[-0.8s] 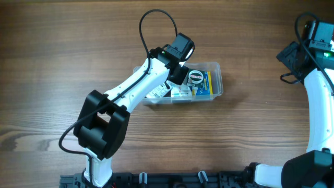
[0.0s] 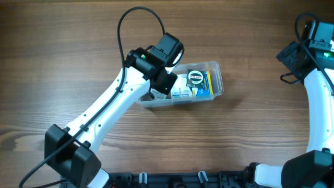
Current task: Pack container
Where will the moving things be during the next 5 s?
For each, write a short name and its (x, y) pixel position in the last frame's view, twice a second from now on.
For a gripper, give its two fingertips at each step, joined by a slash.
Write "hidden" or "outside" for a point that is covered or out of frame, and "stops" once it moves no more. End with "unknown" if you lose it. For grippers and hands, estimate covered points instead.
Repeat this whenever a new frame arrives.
robot's left gripper: (160, 80)/(165, 83) (158, 84)/(164, 88) (147, 88)/(162, 95) (61, 119)/(92, 113) (69, 134)/(101, 131) (91, 109)/(117, 104) (98, 119)/(122, 116) stops
robot's right gripper: (288, 58)/(310, 78) (288, 58)/(310, 78) (288, 58)/(310, 78) (288, 58)/(310, 78) (288, 58)/(310, 78) (288, 57)/(309, 78) (288, 57)/(309, 78) (288, 57)/(309, 78) (288, 57)/(310, 78) (275, 70)/(308, 82) (234, 109)/(261, 106)

